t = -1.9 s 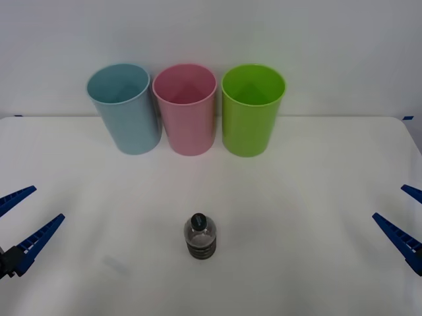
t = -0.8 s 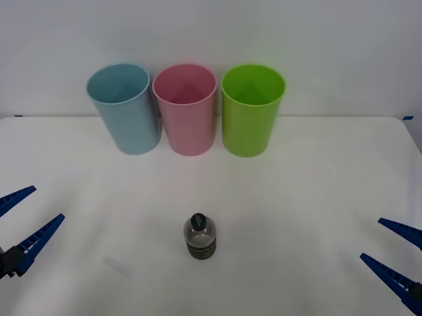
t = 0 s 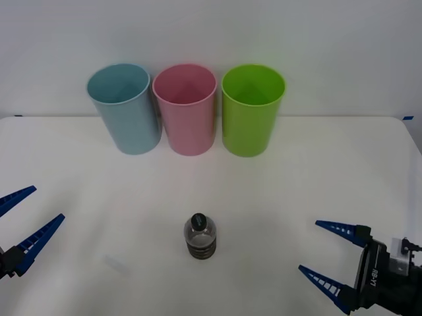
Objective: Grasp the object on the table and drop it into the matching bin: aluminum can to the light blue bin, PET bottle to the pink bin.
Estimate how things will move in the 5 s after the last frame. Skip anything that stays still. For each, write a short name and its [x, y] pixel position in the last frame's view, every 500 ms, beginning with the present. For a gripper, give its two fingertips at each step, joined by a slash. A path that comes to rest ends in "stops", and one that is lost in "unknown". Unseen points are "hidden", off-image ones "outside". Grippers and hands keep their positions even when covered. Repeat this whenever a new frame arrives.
PET bottle with black cap: [200, 237] [200, 237] [200, 237] [200, 237] [200, 237] [200, 237] [200, 237] [205, 235] [210, 233] [227, 224] [245, 197]
robot's right gripper: [303, 264]/[318, 224] [269, 269]/[279, 227] [238, 262]/[251, 221] [215, 261]/[229, 220] [197, 260]/[214, 220] [184, 255]/[203, 216] [180, 253]/[200, 214] [188, 239]/[195, 226] [195, 233]/[199, 224] [212, 225]/[217, 216] [227, 195]/[234, 186]

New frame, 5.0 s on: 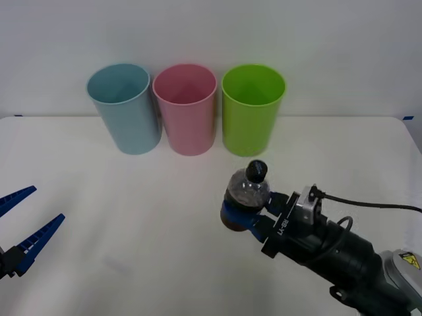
PET bottle with black cap: [245, 197] [267, 151] [272, 97] [246, 74] [221, 52] [199, 35] [192, 36] [184, 38] [186, 73] [191, 110] [193, 113]
robot's right gripper: [227, 195]/[234, 186] [248, 148]/[255, 141] [250, 94]/[258, 89] [228, 59]/[235, 55] [202, 38]/[210, 35] [182, 32]/[190, 30] [171, 34]/[179, 32] [164, 36]/[183, 31] [155, 39]/[193, 30] [173, 51]/[211, 36] [205, 88]/[241, 67]

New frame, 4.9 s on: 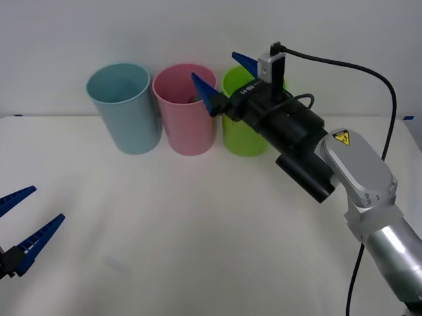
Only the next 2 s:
robot's right gripper: [195, 74]/[232, 56] [233, 127]/[266, 102] [262, 177]/[291, 146] [290, 224]/[317, 186] [323, 248]/[351, 212]

